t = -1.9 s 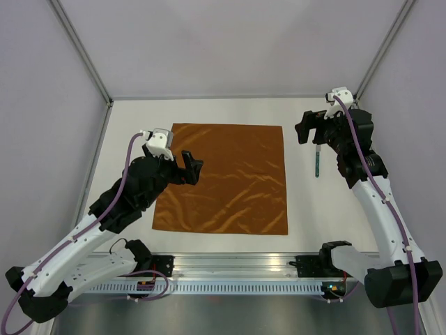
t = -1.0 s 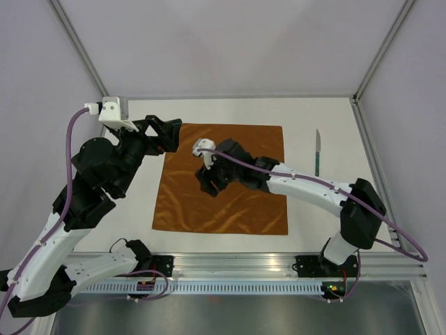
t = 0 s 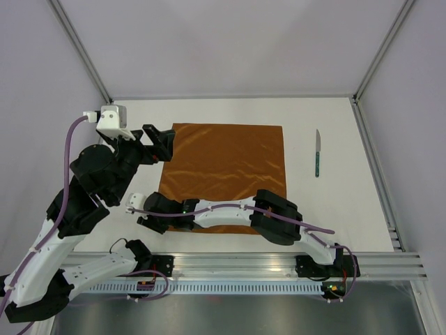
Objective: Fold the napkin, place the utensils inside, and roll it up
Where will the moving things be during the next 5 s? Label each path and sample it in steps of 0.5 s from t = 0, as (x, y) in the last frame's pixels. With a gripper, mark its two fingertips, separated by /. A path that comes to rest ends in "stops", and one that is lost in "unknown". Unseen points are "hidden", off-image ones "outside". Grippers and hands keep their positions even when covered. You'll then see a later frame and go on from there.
brown cloth napkin: (224, 179) (224, 179) (224, 179) (224, 179) (223, 180) (223, 179) (224, 178) (225, 177) (234, 173) (238, 169) (243, 166)
robot's left gripper: (144, 130)/(173, 130) (142, 131)/(171, 131) (144, 133)/(173, 133) (144, 134)/(172, 133) (144, 136)/(172, 135) (142, 137)/(171, 136) (142, 137)/(171, 137) (140, 137)/(168, 136) (150, 133)/(178, 133) (162, 133)/(190, 134) (174, 129)/(201, 132)
robot's right gripper: (151, 225)/(154, 217) (152, 226)/(155, 218) (152, 228)/(156, 218) (150, 231)/(155, 221) (152, 228)/(154, 224) (156, 221)/(156, 221) (151, 213)/(151, 213) (177, 181)/(177, 181) (216, 161)/(216, 161) (239, 144)/(239, 144) (255, 134)/(255, 134)

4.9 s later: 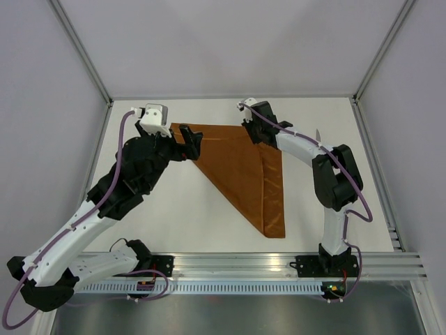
robot's left gripper: (173, 129)/(200, 132) (177, 129)/(204, 132) (180, 128)/(207, 132) (183, 129)/(210, 133) (185, 129)/(212, 134) (185, 129)/(212, 134) (185, 129)/(212, 134) (184, 130)/(211, 135) (189, 134)/(214, 140) stops
robot's right gripper: (255, 135)/(255, 135) (264, 131)/(264, 131) (269, 129)/(269, 129) (272, 125)/(272, 125) (274, 123)/(274, 123) (276, 120)/(276, 120) (276, 121)/(276, 121) (275, 121)/(285, 118) (311, 146)/(320, 145) (316, 157)/(324, 157) (316, 159)/(321, 159)

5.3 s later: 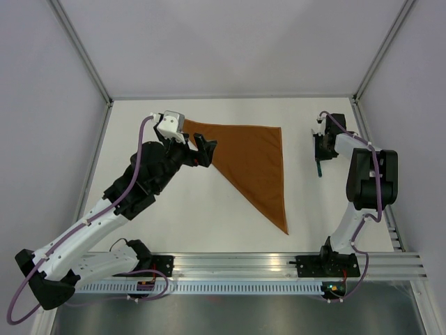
green-handled knife: (316, 153) (316, 149) (258, 143) (228, 159) (225, 164) (226, 166) (225, 167) stops
robot's left gripper: (190, 134)/(215, 140) (191, 135)/(216, 141) (190, 129)/(215, 135) (182, 129)/(208, 134) (182, 130)/(208, 136) (182, 130)/(208, 136) (182, 130)/(209, 136) (182, 130)/(208, 136) (181, 130)/(208, 135) (181, 130)/(208, 135) (208, 135)/(232, 144)
robot's right gripper: (319, 159)/(319, 159) (319, 155)/(319, 155) (266, 149)/(266, 149) (234, 163)/(234, 163) (230, 168)/(230, 168) (231, 170)/(231, 170) (229, 172)/(229, 172) (229, 173)/(229, 173) (229, 174)/(230, 173) (224, 172)/(231, 168) (262, 116)/(275, 113)

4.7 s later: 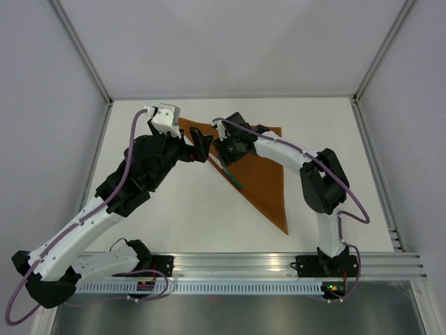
brown cloth napkin: (247, 161) (247, 161) (247, 161) (247, 161) (247, 161) (247, 161) (247, 160) (245, 156) (241, 152) (238, 149) (238, 147)
robot's left gripper: (185, 130)/(211, 135) (230, 159)/(250, 173) (263, 207)/(274, 228) (276, 221)/(282, 242) (284, 224)/(288, 242) (287, 229)/(289, 238) (287, 229)/(287, 229) (282, 195)/(282, 195) (244, 165)/(244, 165) (222, 150)/(222, 150) (216, 144)/(216, 144)
robot's right gripper: (223, 163)/(232, 157) (296, 103)/(310, 103) (310, 110)/(322, 111) (312, 110)/(322, 111) (313, 110)/(321, 111) (312, 112)/(320, 113) (312, 112)/(319, 113) (311, 113)/(318, 114) (310, 114)/(317, 115) stops

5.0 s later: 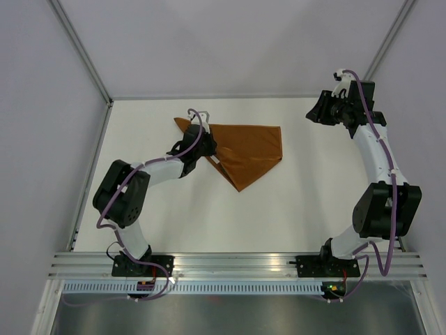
brown cloth napkin: (238, 147) (238, 147) (238, 147) (238, 147) (238, 147) (238, 147) (238, 147) (238, 147) (240, 149) (243, 151) (247, 153)
robot's left gripper: (216, 144)/(216, 144) (211, 145)/(211, 145) (208, 147)/(208, 147) (206, 146)/(210, 146) (186, 134)/(194, 131) (175, 123)/(183, 118) (175, 124)/(182, 119) (177, 124)/(181, 121) (183, 121)/(183, 121) (198, 115)/(198, 115) (229, 124)/(229, 124)
robot's right gripper: (308, 115)/(314, 116) (307, 116)/(314, 117) (307, 117)/(313, 118) (307, 117)/(313, 118) (306, 117)/(312, 118) (305, 120)/(311, 121) (304, 121)/(309, 122) (303, 122)/(309, 123) (302, 122)/(308, 123) (291, 127)/(296, 127) (283, 130)/(288, 130)

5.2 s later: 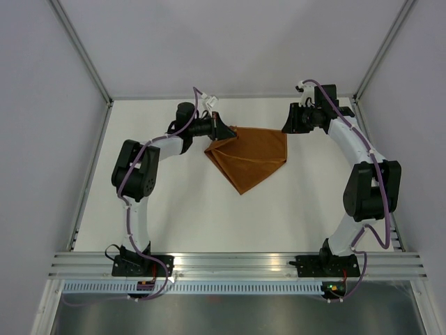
brown cloth napkin: (247, 154) (252, 157) (255, 160) (259, 164) (259, 166) (258, 166) (257, 166) (257, 166) (257, 166) (252, 164) (248, 163)
robot's left gripper: (236, 135)/(236, 135) (243, 162)/(243, 162) (245, 177)/(245, 177) (251, 184)/(251, 184) (254, 188)/(256, 192) (256, 189)/(261, 197) (259, 181)/(265, 190) (218, 131)/(225, 132) (212, 149)/(216, 149) (215, 157)/(218, 157) (218, 165)/(221, 164)
robot's right gripper: (283, 130)/(288, 130) (284, 130)/(289, 130) (284, 131)/(289, 131) (284, 132)/(289, 131) (283, 133)/(288, 132) (283, 134)/(288, 133) (285, 135)/(290, 135) (291, 171)/(294, 170) (291, 176)/(294, 175) (283, 163)/(285, 163) (278, 157)/(281, 156)

